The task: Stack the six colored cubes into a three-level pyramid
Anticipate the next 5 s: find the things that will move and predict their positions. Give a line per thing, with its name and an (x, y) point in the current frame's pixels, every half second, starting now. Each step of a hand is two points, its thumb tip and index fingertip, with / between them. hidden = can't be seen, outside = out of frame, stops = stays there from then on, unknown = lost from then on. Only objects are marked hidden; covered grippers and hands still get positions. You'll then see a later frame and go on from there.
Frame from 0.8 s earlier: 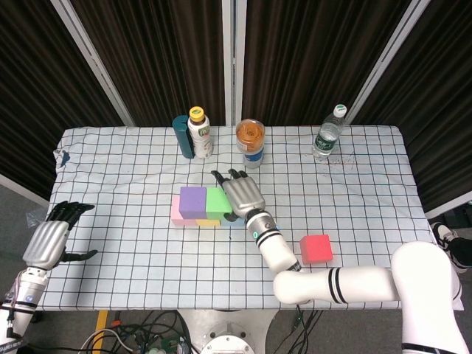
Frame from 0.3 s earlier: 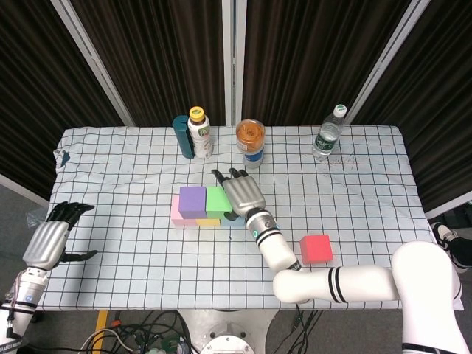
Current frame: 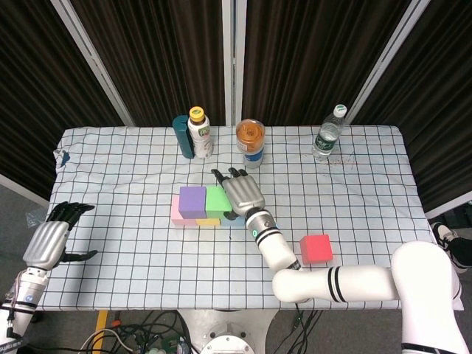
red cube: (316, 249) (316, 249) (316, 249) (316, 249) (316, 249) (316, 249) (305, 239) (258, 217) (222, 201) (211, 193) (205, 192)
left robot hand: (97, 251)/(94, 206) (96, 251)/(93, 207) (95, 250)/(92, 206) (93, 247)/(89, 202) (93, 246)/(88, 201) (91, 247)/(86, 202) (91, 247)/(86, 202) (95, 250)/(92, 206) (96, 252)/(95, 207) (96, 251)/(93, 207) (94, 251)/(91, 208)
right robot hand: (223, 213)/(211, 170) (223, 213)/(210, 171) (231, 213)/(217, 169) (273, 230)/(262, 181) (327, 267)/(313, 216) (324, 268)/(310, 221) (310, 254)/(296, 206) (263, 230)/(246, 180) (225, 212)/(207, 161) (212, 204)/(194, 156) (206, 204)/(190, 156)

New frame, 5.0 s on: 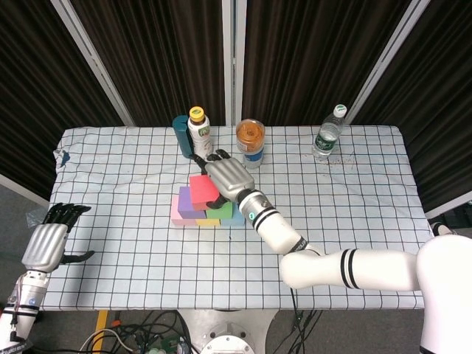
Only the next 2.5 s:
left robot hand: (94, 251)/(91, 208) (92, 252)/(88, 209) (92, 253)/(88, 209) (92, 253)/(88, 209) (91, 252)/(87, 209) (78, 247)/(70, 204)
right robot hand: (206, 204)/(190, 156) (203, 204)/(187, 156) (201, 205)/(185, 158) (203, 204)/(188, 156) (205, 206)/(188, 160) (221, 202)/(206, 153)

